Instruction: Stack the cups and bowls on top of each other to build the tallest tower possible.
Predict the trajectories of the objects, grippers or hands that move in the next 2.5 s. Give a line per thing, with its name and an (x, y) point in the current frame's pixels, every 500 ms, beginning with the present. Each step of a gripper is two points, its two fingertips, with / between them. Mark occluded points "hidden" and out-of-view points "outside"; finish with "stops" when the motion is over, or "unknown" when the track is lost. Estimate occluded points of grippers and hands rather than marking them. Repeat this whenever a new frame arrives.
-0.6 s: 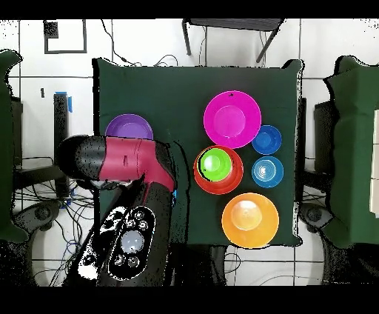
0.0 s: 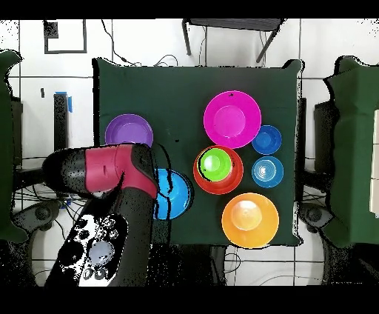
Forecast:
light blue bowl: (164, 194) (165, 191) (166, 188) (166, 187) (165, 182) (165, 178)
gripper: (144, 178)/(144, 178) (145, 175)/(145, 175) (144, 173)/(144, 173) (144, 171)/(144, 171) (143, 167)/(143, 167) (142, 162)/(142, 162)

